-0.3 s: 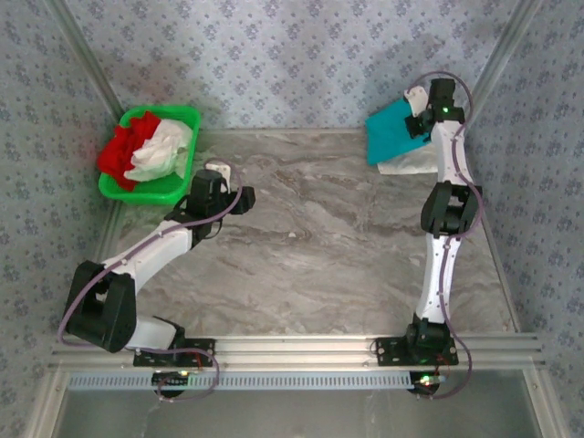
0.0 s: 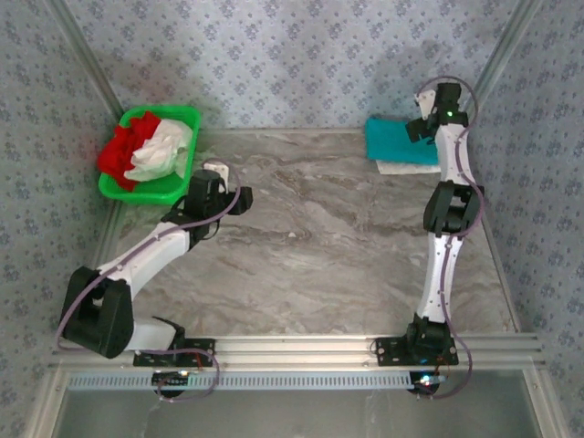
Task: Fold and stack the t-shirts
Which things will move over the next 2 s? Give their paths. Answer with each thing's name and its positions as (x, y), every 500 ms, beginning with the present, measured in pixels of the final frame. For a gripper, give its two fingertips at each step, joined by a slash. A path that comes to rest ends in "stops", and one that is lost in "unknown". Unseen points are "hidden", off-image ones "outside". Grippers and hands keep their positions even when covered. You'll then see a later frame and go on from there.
robot's left gripper: (227, 191)/(247, 191) (188, 195)/(221, 192) (160, 217)/(194, 213) (161, 218)/(192, 214) (165, 205)/(196, 203)
robot's right gripper: (416, 130)/(444, 119) (426, 125)/(464, 124) (398, 220)/(431, 224) (396, 211)/(428, 215) (393, 205)/(425, 208)

